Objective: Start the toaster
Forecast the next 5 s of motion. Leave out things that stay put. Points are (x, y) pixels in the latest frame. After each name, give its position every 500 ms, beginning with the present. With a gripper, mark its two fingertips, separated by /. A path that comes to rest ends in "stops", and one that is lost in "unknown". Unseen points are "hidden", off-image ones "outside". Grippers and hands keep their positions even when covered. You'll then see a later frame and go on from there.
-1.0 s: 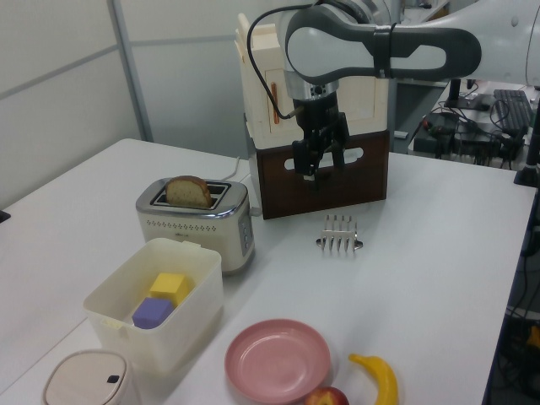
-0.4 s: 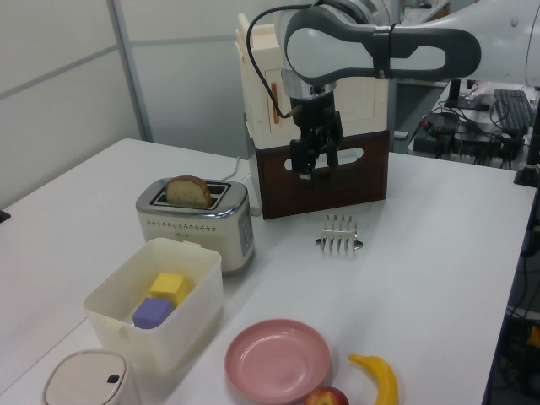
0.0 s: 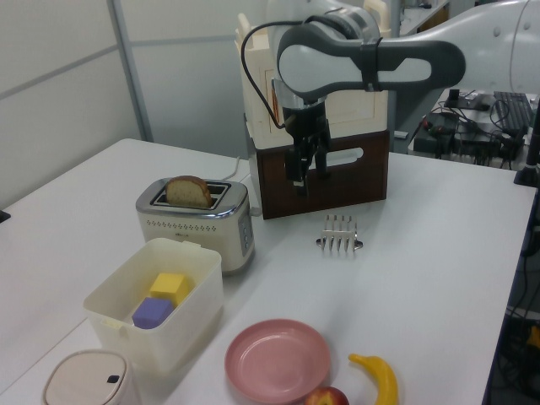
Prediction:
toaster lever: (256, 212) (256, 212) (256, 212) (256, 212) (256, 212) (257, 220) (257, 231) (258, 235) (257, 226) (256, 212) (256, 212)
bread slice: (189, 197) (189, 197) (189, 197) (189, 197) (189, 197) (190, 202) (193, 212) (193, 217) (191, 209) (189, 197) (189, 197)
gripper: (322, 171)/(304, 193) (315, 181)/(304, 196) (284, 194)/(284, 194) (267, 204)/(267, 205) (260, 204)/(260, 204) (255, 215)/(255, 215) (257, 229)/(257, 229) (258, 232)/(257, 232) (261, 223)/(261, 223) (271, 220)/(271, 220) (290, 207)/(290, 207)

